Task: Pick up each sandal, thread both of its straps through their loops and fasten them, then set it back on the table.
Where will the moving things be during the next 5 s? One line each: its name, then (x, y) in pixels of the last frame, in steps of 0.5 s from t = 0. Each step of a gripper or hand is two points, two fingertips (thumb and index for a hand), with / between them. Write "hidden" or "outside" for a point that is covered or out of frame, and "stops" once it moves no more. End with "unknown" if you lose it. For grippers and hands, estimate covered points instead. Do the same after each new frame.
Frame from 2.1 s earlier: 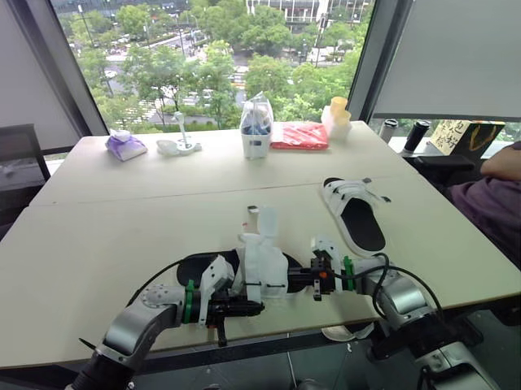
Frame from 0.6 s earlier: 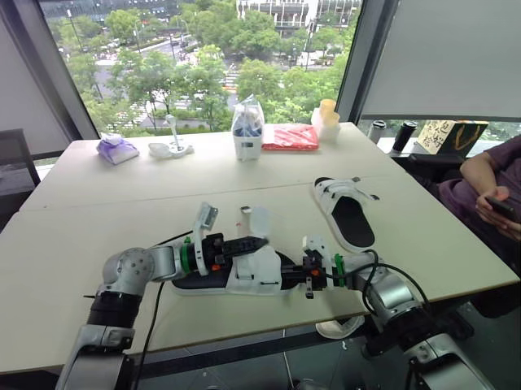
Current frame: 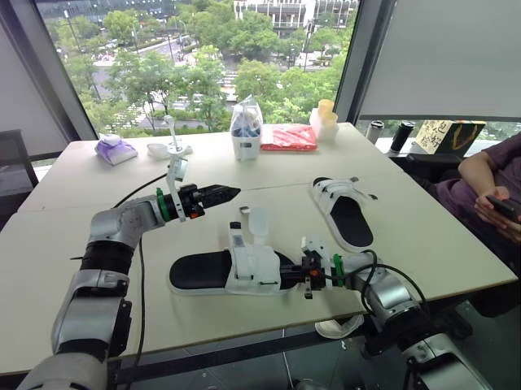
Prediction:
white sandal with black insole: (234, 270) (229, 271) (229, 271) (227, 272) (226, 271) (222, 269) (222, 269) (224, 268) stops
left gripper: (241, 189)/(239, 193) (243, 221)/(241, 224) (241, 213)/(239, 216) (234, 223)/(239, 229) (223, 212)/(237, 219) (244, 208)/(249, 211) (254, 220)/(251, 224) (257, 200)/(253, 209) (256, 186)/(252, 194) (253, 193)/(250, 198) (254, 209)/(253, 212)
right gripper: (268, 271)/(268, 278) (263, 272)/(263, 279) (263, 272)/(263, 279) (262, 272)/(262, 279) (260, 271)/(260, 278) (257, 268)/(257, 275) (256, 268)/(256, 274) (258, 268)/(258, 275) (261, 269)/(261, 276) stops
hand on the left: (494, 195)/(493, 210) (506, 197)/(504, 215) (510, 198)/(506, 217) (510, 198)/(503, 216) (511, 199)/(503, 216) (504, 194)/(495, 211) (503, 192)/(496, 211) (508, 192)/(500, 211) (514, 192)/(508, 212) (518, 189)/(516, 211) (517, 187)/(514, 207)
hand on the right: (505, 209)/(478, 207) (513, 211)/(495, 214) (515, 213)/(498, 215) (514, 213)/(496, 219) (513, 213)/(495, 221) (508, 208)/(488, 215) (508, 207)/(489, 215) (511, 207)/(494, 216) (516, 208)/(502, 218) (519, 208)/(510, 220) (519, 204)/(506, 217)

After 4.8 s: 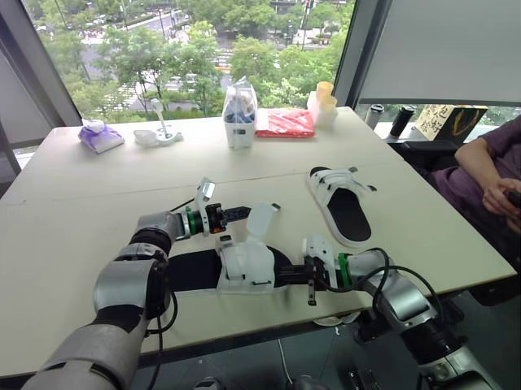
white sandal with black insole: (228, 268) (226, 268) (225, 267) (224, 267) (224, 266) (225, 266) (225, 266) (225, 266) (225, 264) (226, 261) (228, 257)
left gripper: (253, 210)/(252, 214) (255, 207)/(253, 210) (260, 211)/(257, 214) (284, 194)/(281, 197) (282, 189)/(279, 191) (266, 211)/(263, 213) (280, 216)/(277, 218) (287, 214)/(285, 217) (280, 221)/(278, 224) (275, 227)/(274, 231) (270, 234)/(269, 238)
hand on the left: (518, 187)/(515, 208) (516, 187)/(512, 206) (514, 187)/(510, 206) (514, 186)/(508, 204) (513, 186)/(506, 204) (513, 187)/(506, 205) (513, 188)/(502, 204) stops
hand on the right: (519, 205)/(507, 218) (518, 204)/(505, 216) (518, 203)/(502, 215) (516, 203)/(499, 213) stops

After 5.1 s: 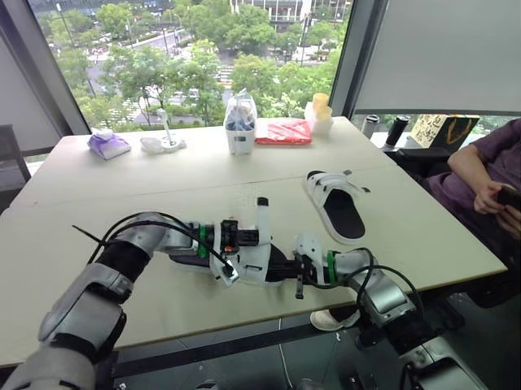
white sandal with black insole: (228, 257) (228, 256) (228, 256) (227, 256) (223, 257) (220, 259) stops
left gripper: (269, 235)/(269, 240) (253, 202)/(260, 217) (238, 169)/(252, 194) (234, 156)/(249, 187) (246, 175)/(254, 204) (259, 194)/(260, 220) (268, 212)/(265, 233) (273, 229)/(270, 241) (279, 230)/(275, 236) (274, 227)/(270, 233) (261, 256)/(262, 262)
hand on the left: (508, 188)/(501, 206) (508, 188)/(502, 206) (508, 187)/(503, 206) (507, 186)/(503, 205) (504, 185)/(502, 204) (501, 184)/(501, 203) (499, 183)/(500, 202) (498, 182)/(499, 201) (498, 181)/(498, 200) (501, 184)/(501, 203) (501, 185)/(500, 204)

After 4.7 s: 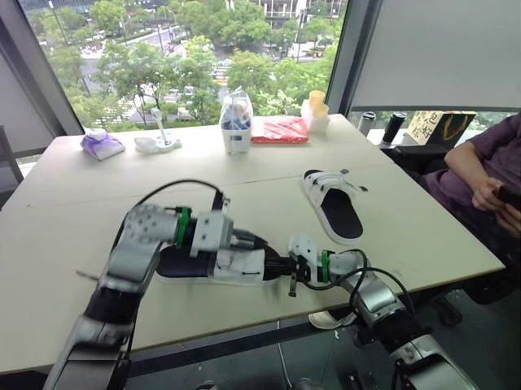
left gripper: (268, 242)/(264, 247) (257, 266)/(261, 273) (246, 290)/(259, 298) (261, 299)/(275, 307) (263, 298)/(269, 304) (248, 289)/(246, 292) (249, 255)/(247, 257) (261, 251)/(259, 253) (262, 255)/(259, 257) (260, 252)/(257, 254) (257, 258)/(255, 261)

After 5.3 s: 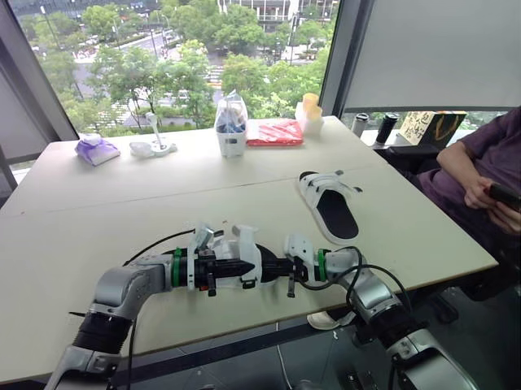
left gripper: (255, 266)/(253, 268) (256, 268)/(254, 271) (229, 278)/(238, 298) (245, 283)/(252, 299) (255, 287)/(254, 293) (250, 313)/(248, 318) (255, 301)/(254, 306) (259, 232)/(257, 235) (248, 200)/(245, 203) (249, 218)/(248, 222) (248, 227)/(247, 231)
hand on the left: (496, 184)/(493, 202) (495, 183)/(493, 202) (490, 180)/(489, 199) stops

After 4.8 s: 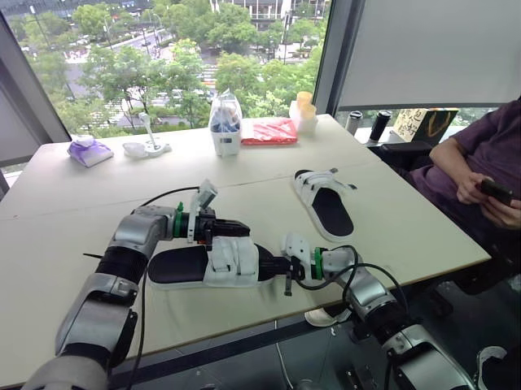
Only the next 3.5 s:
white sandal with black insole: (212, 264) (214, 264) (215, 264) (215, 264) (218, 262) (220, 262) (205, 205) (197, 210)
left gripper: (250, 229)/(249, 234) (246, 223)/(245, 227) (234, 211)/(247, 229) (210, 228)/(230, 243) (212, 261)/(228, 271) (256, 261)/(256, 264) (230, 179)/(236, 194) (215, 172)/(222, 184)
right gripper: (247, 263)/(247, 270) (247, 263)/(247, 270) (249, 264)/(249, 271) (286, 250)/(287, 254) (301, 240)/(302, 244) (298, 246)/(299, 249) (290, 230)/(291, 233) (282, 227)/(282, 230)
hand on the left: (490, 180)/(485, 197) (492, 180)/(488, 199) (493, 180)/(490, 199) (502, 177)/(498, 196) (502, 178)/(496, 196) (507, 179)/(500, 197) (515, 182)/(507, 200) (515, 181)/(507, 199)
hand on the right: (501, 195)/(484, 200) (505, 197)/(487, 202) (506, 197)/(488, 202) (513, 194)/(495, 201) (513, 194)/(494, 200) (515, 196)/(498, 202) (519, 199)/(504, 206) (519, 198)/(503, 205)

